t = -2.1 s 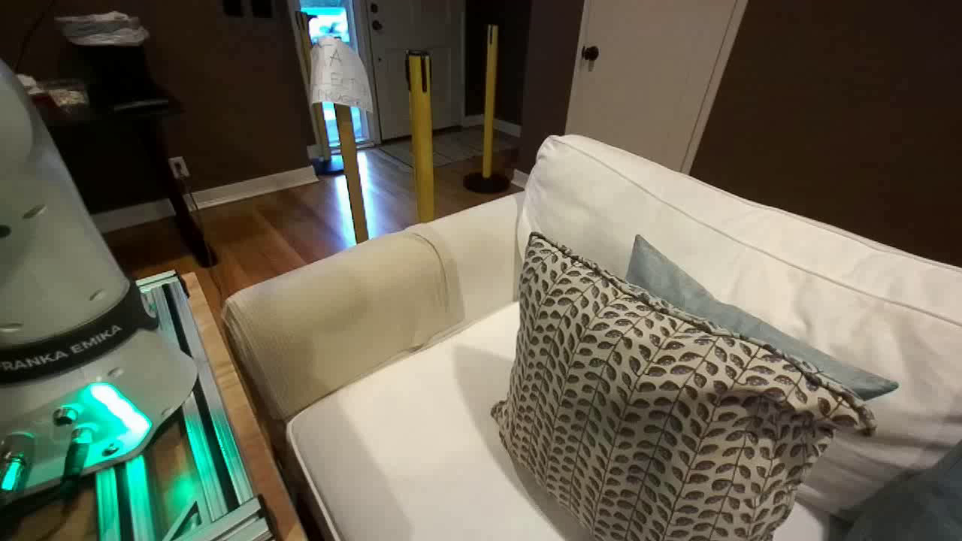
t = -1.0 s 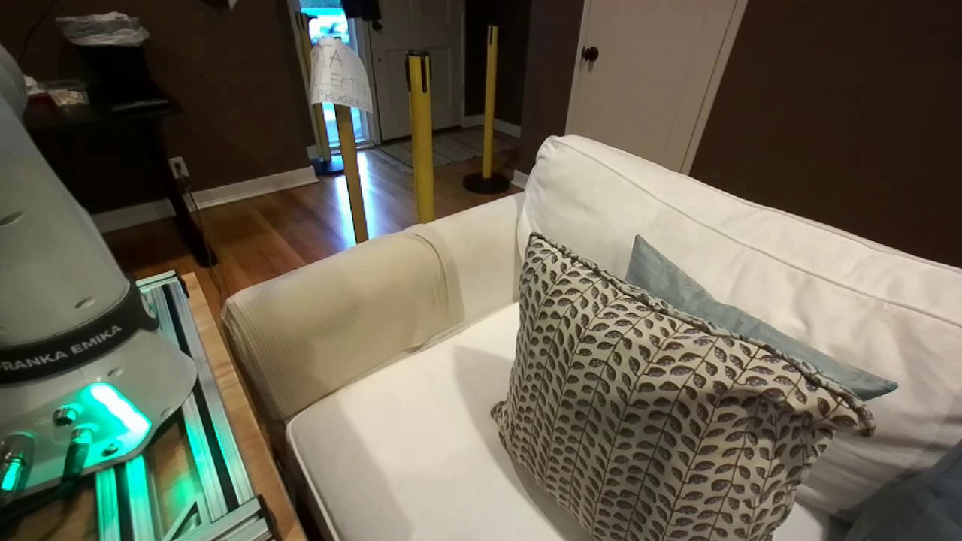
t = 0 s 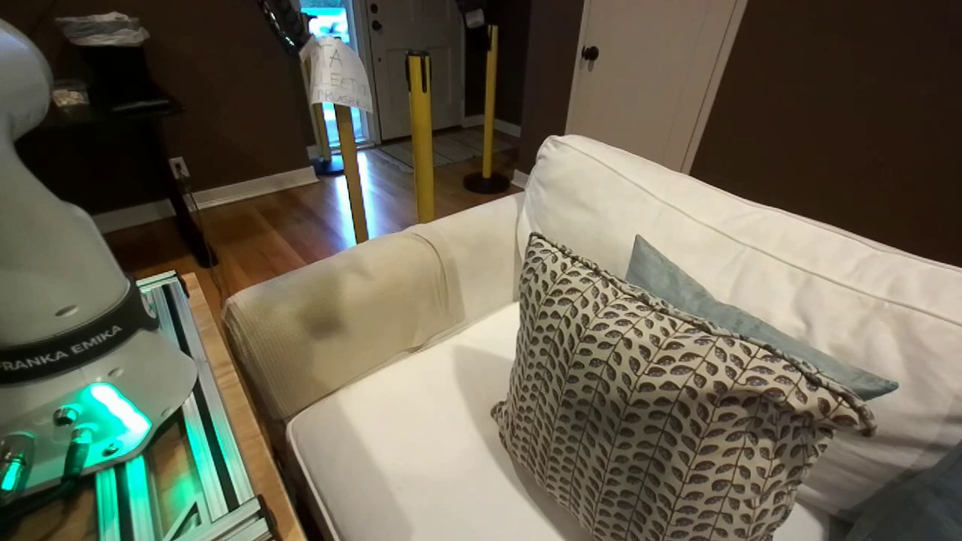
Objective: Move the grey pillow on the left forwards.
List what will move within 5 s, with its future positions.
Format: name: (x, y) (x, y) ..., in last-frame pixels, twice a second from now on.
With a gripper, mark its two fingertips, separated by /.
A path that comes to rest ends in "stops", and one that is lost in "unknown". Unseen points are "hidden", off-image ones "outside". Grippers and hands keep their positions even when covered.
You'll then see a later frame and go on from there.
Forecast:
gripper: (485, 53)/(481, 46) (600, 133)/(587, 117) (633, 158)/(616, 139) (625, 178)/(621, 153) (667, 227)/(666, 200) (689, 250)/(683, 224) (695, 258)/(687, 231) (722, 282)/(706, 249) (711, 306)/(698, 272) (711, 325)/(702, 295) (713, 325)/(710, 313)

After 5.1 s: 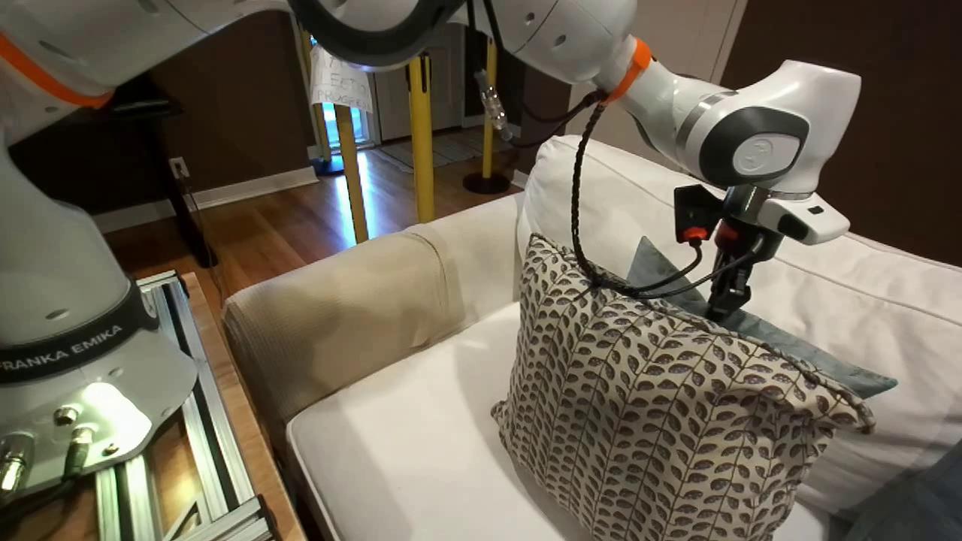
grey-blue pillow: (721, 395) (729, 388) (769, 322) (811, 251) (847, 176) (799, 174) (735, 248) (658, 310) (628, 372) (610, 436) (640, 459)
leaf-patterned pillow: (655, 412) (658, 412) (668, 411) (678, 409) (686, 408) stops
gripper: (714, 322)/(713, 316) (720, 315)/(720, 313) (758, 267)/(758, 264) (812, 175)/(812, 173) (888, 28)/(887, 26) outside (731, 89)/(732, 87) (649, 195)/(650, 192) (609, 289)/(609, 287) (601, 351)/(601, 349) (635, 369)/(635, 367)

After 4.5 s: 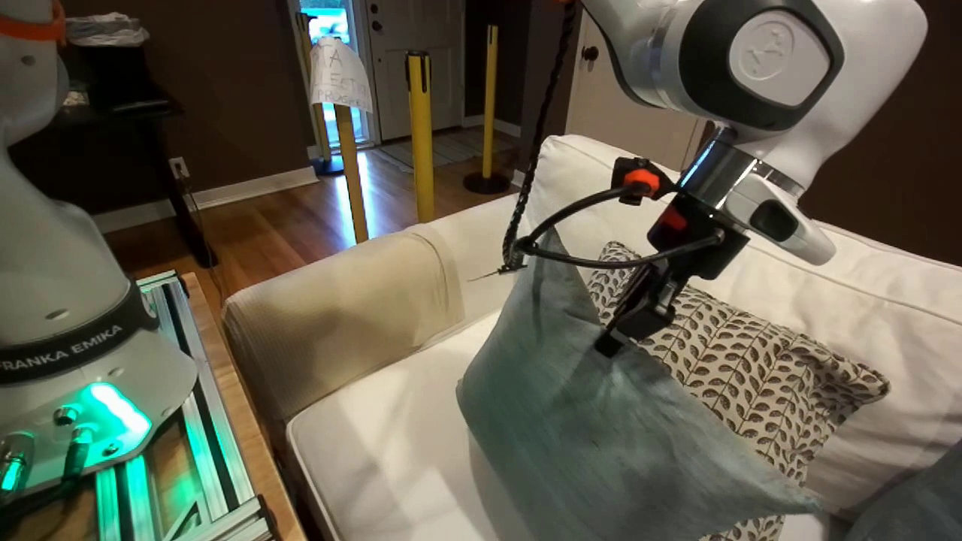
grey-blue pillow: (609, 440) (643, 460) (644, 472) (638, 482) (634, 488) (634, 488) (634, 488) (636, 487) (639, 485) (641, 482) (646, 475)
leaf-patterned pillow: (687, 407) (687, 407) (687, 407) (687, 407) (687, 407) (687, 407) (687, 407) (687, 407) (687, 407) (690, 405) (706, 393)
gripper: (603, 354)/(603, 351) (638, 369)/(638, 367) (654, 372)/(652, 368) (689, 361)/(677, 338) (708, 328)/(706, 291) (715, 323)/(721, 284) (709, 325)/(716, 289) (696, 332)/(702, 309) (697, 311)/(697, 308) (710, 303)/(710, 302) (723, 297)/(723, 296)

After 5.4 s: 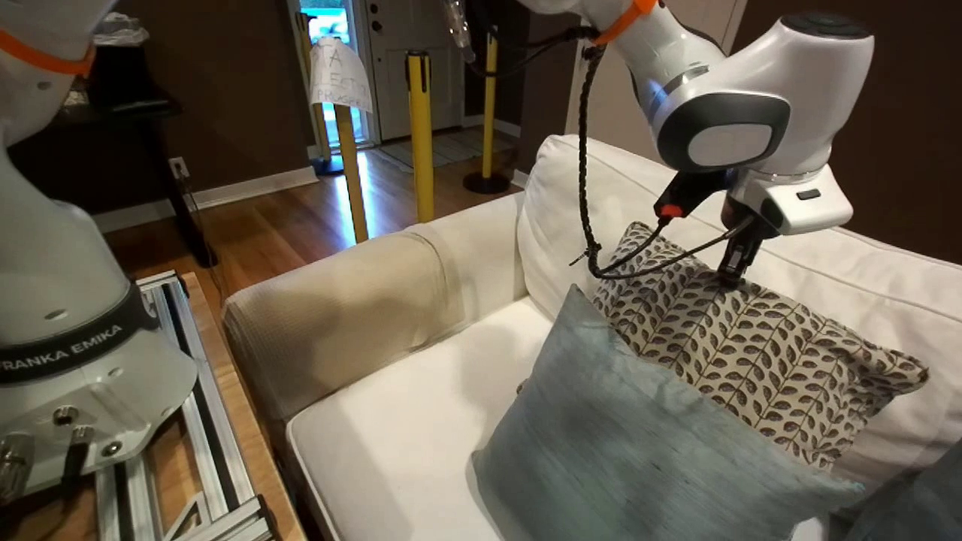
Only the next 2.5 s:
gripper: (729, 287)/(730, 286) (724, 270)/(725, 267) (770, 215)/(785, 181) (739, 217)/(750, 172) (725, 238)/(709, 208) (712, 233)/(691, 209)

